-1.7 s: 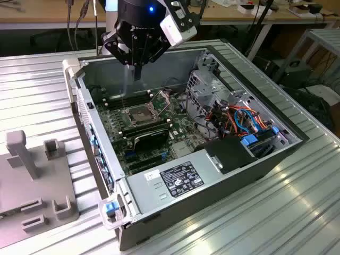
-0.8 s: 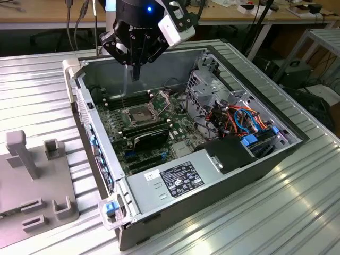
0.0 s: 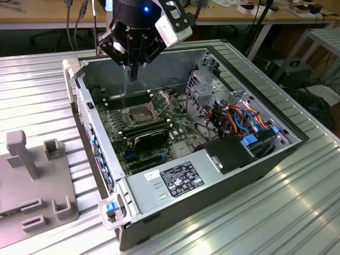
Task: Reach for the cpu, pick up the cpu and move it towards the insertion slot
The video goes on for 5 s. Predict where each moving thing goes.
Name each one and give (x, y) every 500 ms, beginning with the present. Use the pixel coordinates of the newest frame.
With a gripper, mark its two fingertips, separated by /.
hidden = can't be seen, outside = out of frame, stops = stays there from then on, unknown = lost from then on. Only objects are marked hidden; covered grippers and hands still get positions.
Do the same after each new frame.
black two-finger gripper: (132, 80)/(135, 80) (130, 81)/(134, 80) (129, 81)/(133, 80) (128, 81)/(132, 81) (127, 81)/(131, 81) (126, 82)/(130, 81) (126, 82)/(129, 81) (125, 82)/(129, 81) (124, 82)/(128, 82) stops

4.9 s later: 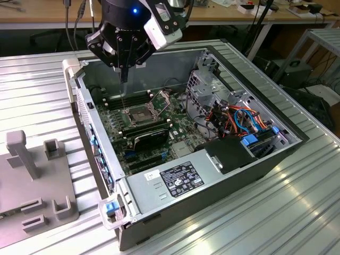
black two-finger gripper: (122, 82)/(126, 82) (121, 83)/(125, 82) (120, 83)/(124, 82) (119, 83)/(123, 82) (119, 83)/(122, 83) (118, 83)/(121, 83) (117, 84)/(120, 83) (115, 84)/(119, 84) (113, 85)/(117, 84) (111, 85)/(115, 84) (108, 86)/(111, 85)

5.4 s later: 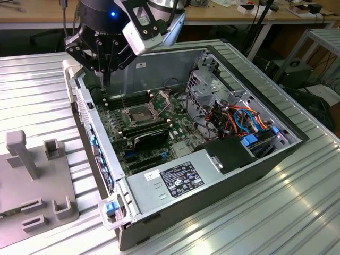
black two-finger gripper: (105, 87)/(108, 86) (103, 87)/(107, 86) (102, 87)/(106, 87) (101, 87)/(105, 87) (100, 88)/(104, 87) (99, 88)/(102, 87) (97, 88)/(101, 88) (96, 88)/(100, 88) (95, 89)/(99, 88) (93, 89)/(97, 88) (91, 89)/(96, 89)

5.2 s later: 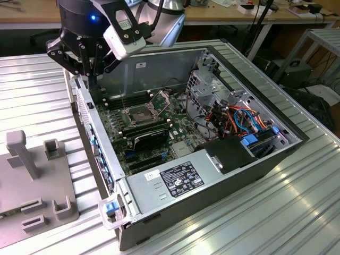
black two-finger gripper: (91, 89)/(95, 89) (88, 90)/(93, 90) (86, 91)/(90, 91) (84, 92)/(88, 92) (81, 94)/(86, 92) (79, 94)/(83, 93) (77, 94)/(81, 93) (75, 95)/(79, 94) (73, 95)/(78, 94) (71, 96)/(76, 94) (69, 96)/(73, 95)

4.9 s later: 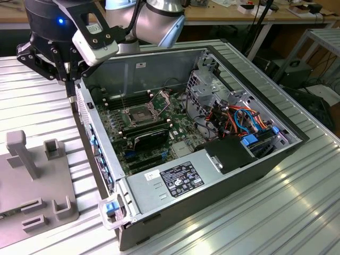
black two-finger gripper: (70, 96)/(74, 95) (68, 97)/(72, 95) (66, 97)/(70, 96) (64, 97)/(69, 96) (63, 97)/(67, 96) (61, 98)/(66, 97) (59, 98)/(64, 97) (57, 99)/(61, 98) (56, 99)/(60, 98) stops

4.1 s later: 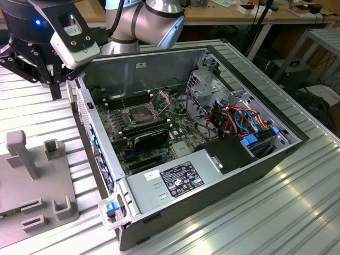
black two-finger gripper: (55, 99)/(59, 98) (54, 99)/(58, 98) (53, 100)/(57, 99) (52, 100)/(56, 99) (50, 100)/(55, 99) (47, 102)/(51, 101) (40, 104)/(44, 103) (32, 105)/(37, 104) (24, 107)/(29, 106) (17, 109)/(22, 107) (9, 110)/(14, 109)

